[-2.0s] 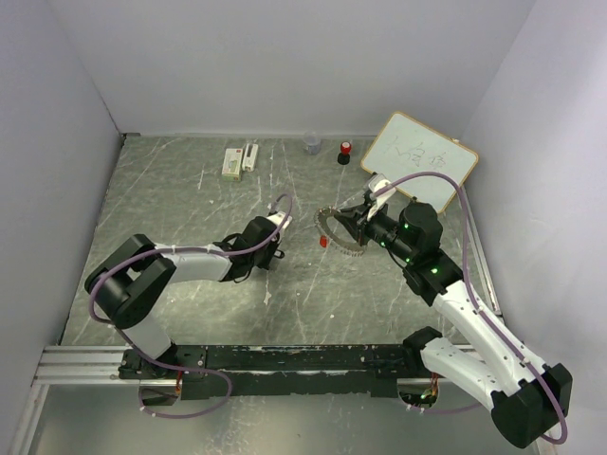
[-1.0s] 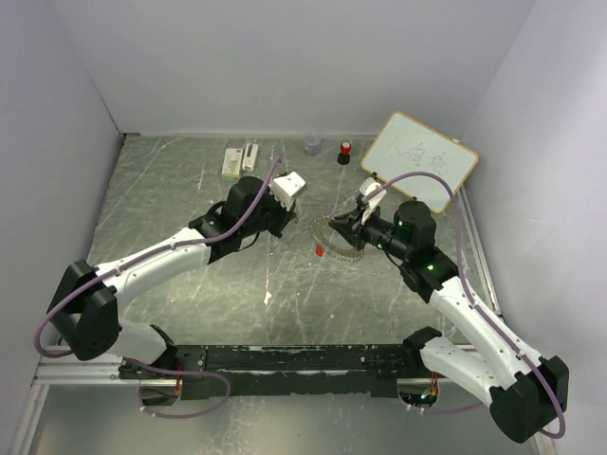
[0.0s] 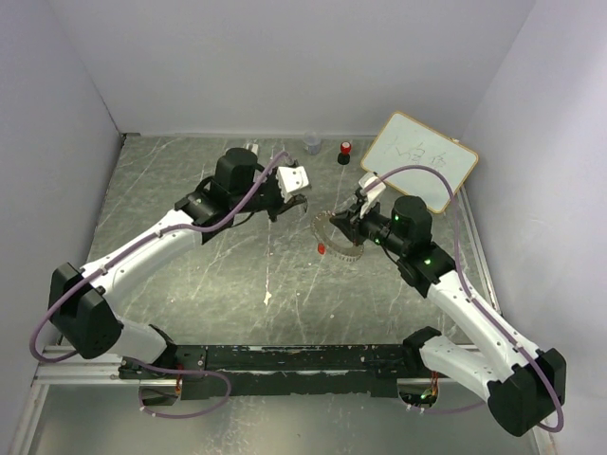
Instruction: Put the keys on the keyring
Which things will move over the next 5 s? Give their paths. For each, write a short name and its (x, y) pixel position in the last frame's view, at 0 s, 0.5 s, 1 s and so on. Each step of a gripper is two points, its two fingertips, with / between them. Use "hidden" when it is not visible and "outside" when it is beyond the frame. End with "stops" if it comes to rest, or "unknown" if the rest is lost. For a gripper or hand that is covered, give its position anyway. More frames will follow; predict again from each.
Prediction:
key with black tag: (304, 206) (308, 209) (308, 213) (308, 215) (307, 216) (306, 215) (305, 215) (305, 217) (305, 219) stops
robot's left gripper: (306, 201)/(306, 201) (308, 205)/(308, 205) (307, 208)/(307, 208) (308, 208)/(308, 208) (309, 209)/(309, 209) (310, 210)/(310, 210) (310, 212)/(310, 212) stops
robot's right gripper: (332, 217)/(334, 215) (328, 207)/(330, 205) (327, 206)/(329, 205) (325, 210)/(327, 208) (324, 210)/(326, 209) (324, 212)/(325, 210) (322, 213)/(324, 211) (320, 214)/(322, 212) (322, 215)/(323, 213) stops

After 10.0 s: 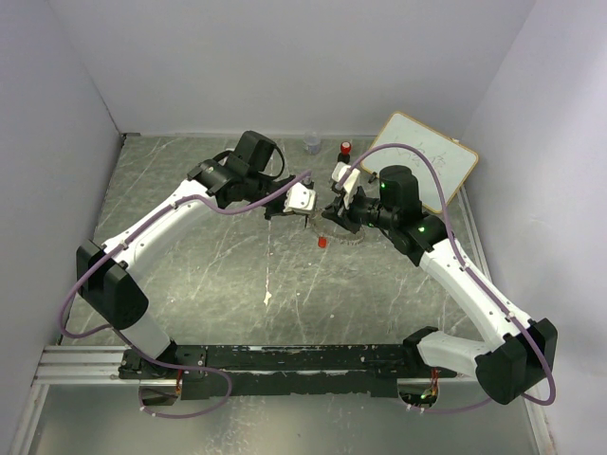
large metal keyring: (338, 226) (337, 226) (337, 226) (336, 225) (336, 225) (336, 225) (331, 225) (326, 222) (303, 217) (327, 211) (319, 228)
key with red tag: (322, 242) (322, 243) (322, 241) (322, 242) (322, 242) (322, 242) (322, 243) (325, 242) (282, 238) (315, 235) (313, 263)
key with black tag: (306, 221) (305, 219) (306, 218) (305, 217) (305, 215) (305, 213) (303, 212) (302, 209) (301, 205) (306, 202) (311, 207)
robot's left gripper: (306, 214)/(306, 214) (306, 212)/(306, 212) (307, 211)/(307, 211) (307, 211)/(307, 211) (308, 210)/(308, 210) (308, 208)/(308, 208) (308, 207)/(308, 207) (309, 206)/(309, 206) (309, 201)/(309, 201) (315, 198)/(315, 198) (320, 203)/(320, 203)
robot's right gripper: (323, 212)/(324, 210) (322, 214)/(323, 211) (322, 212)/(324, 210) (321, 213)/(322, 210) (321, 212)/(322, 210) (321, 213)/(322, 210) (320, 214)/(323, 208) (324, 210)/(332, 196) (324, 215)/(329, 207) stops

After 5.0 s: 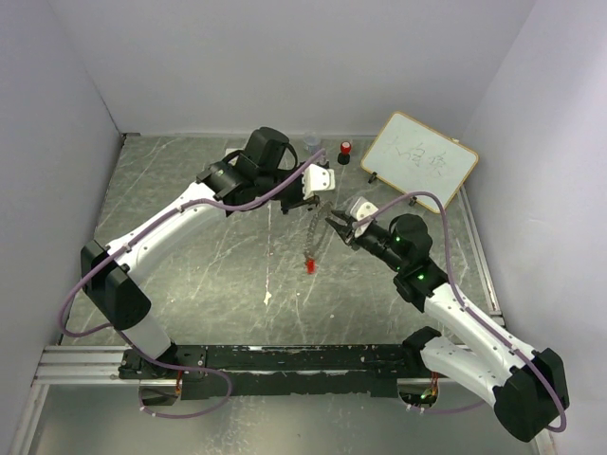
large metal keyring: (318, 229) (323, 222) (320, 221) (320, 217) (323, 213) (323, 214) (318, 218) (316, 215) (317, 221) (312, 220) (322, 218)
key with red tag: (310, 265) (322, 248) (313, 242) (311, 240) (315, 242) (321, 239) (314, 249) (310, 244) (316, 249) (305, 249) (316, 247)
key with black tag: (311, 207) (312, 209) (313, 210) (314, 206) (315, 200) (314, 195) (312, 197) (311, 199) (309, 202) (313, 198) (320, 195)
robot's left gripper: (320, 202)/(320, 202) (321, 204)/(321, 204) (323, 206)/(323, 206) (325, 204)/(325, 204) (327, 196)/(327, 196) (322, 189)/(322, 189) (320, 189)/(320, 189) (319, 193)/(319, 193) (319, 195)/(319, 195) (318, 196)/(318, 196) (325, 191)/(325, 191)
robot's right gripper: (326, 218)/(330, 211) (324, 215)/(328, 209) (323, 210)/(324, 209) (329, 208)/(330, 206) (336, 200)/(338, 199) (340, 197)/(349, 192) (326, 203)/(332, 196) (320, 207)/(326, 199) (319, 202)/(325, 194) (318, 196)/(319, 195) (333, 193)/(334, 192)

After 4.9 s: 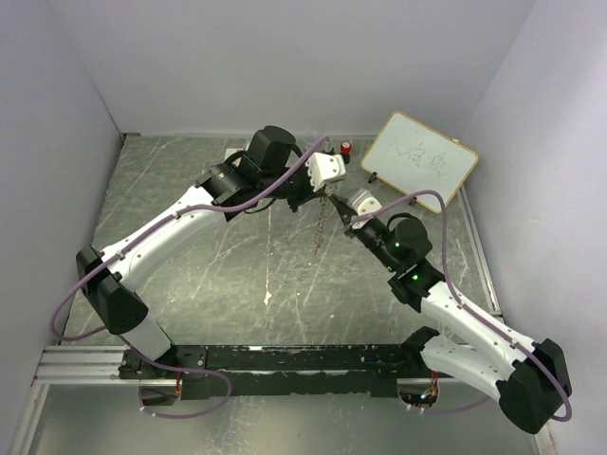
large metal keyring: (322, 220) (323, 202) (322, 208) (314, 209) (307, 213) (305, 213) (310, 215) (321, 218) (315, 206) (308, 199) (314, 210)
key with red tag: (316, 249) (315, 231) (328, 243) (311, 242) (298, 240) (301, 243) (303, 242) (316, 246) (306, 232) (308, 228) (326, 245)
key with black tag: (321, 196) (318, 186) (309, 190) (307, 191) (305, 198) (305, 198) (306, 197) (313, 194) (315, 188) (300, 185) (298, 192)
robot's left gripper: (323, 193)/(323, 193) (324, 182)/(324, 182) (317, 181)/(317, 181) (315, 182)/(315, 182) (315, 192)/(315, 192) (315, 191)/(315, 191) (315, 191)/(315, 191) (319, 190)/(319, 190) (324, 182)/(324, 182) (307, 171)/(307, 171) (306, 180)/(306, 180)
robot's right gripper: (331, 195)/(332, 193) (350, 185)/(351, 184) (334, 177)/(346, 170) (322, 195)/(332, 183) (319, 199)/(328, 186) (314, 197)/(318, 191) (315, 195)/(316, 193) (325, 194)/(326, 193) (340, 189)/(341, 188) (342, 180)/(352, 172) (327, 189)/(337, 177)

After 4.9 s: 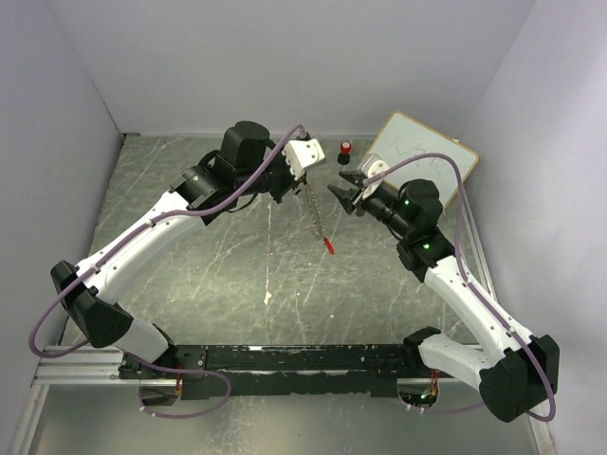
large metal keyring: (314, 210) (312, 210) (303, 212) (305, 210) (308, 211) (310, 214) (312, 217) (312, 217) (310, 215) (320, 217) (326, 209)
key with red tag: (328, 246) (310, 241) (296, 242) (301, 240) (306, 242) (310, 246) (314, 249) (311, 247) (307, 243) (328, 244) (313, 245)
key with black tag: (298, 191) (299, 199) (298, 200) (298, 198) (299, 198) (300, 199) (301, 200) (302, 200) (302, 199) (307, 197) (318, 189)
robot's left gripper: (306, 178)/(306, 178) (309, 190)/(309, 190) (309, 191)/(309, 191) (309, 188)/(309, 188) (311, 187)/(311, 187) (311, 188)/(311, 188) (314, 190)/(314, 190) (314, 191)/(314, 191) (314, 192)/(314, 192) (315, 189)/(315, 189) (313, 179)/(313, 179)
robot's right gripper: (328, 184)/(338, 172) (321, 200)/(329, 187) (308, 204)/(313, 195) (308, 198)/(312, 192) (310, 197)/(314, 190) (310, 196)/(315, 189) (312, 196)/(318, 185) (312, 195)/(317, 187) (313, 193)/(314, 190) (320, 191)/(322, 190) (351, 180)/(352, 179)

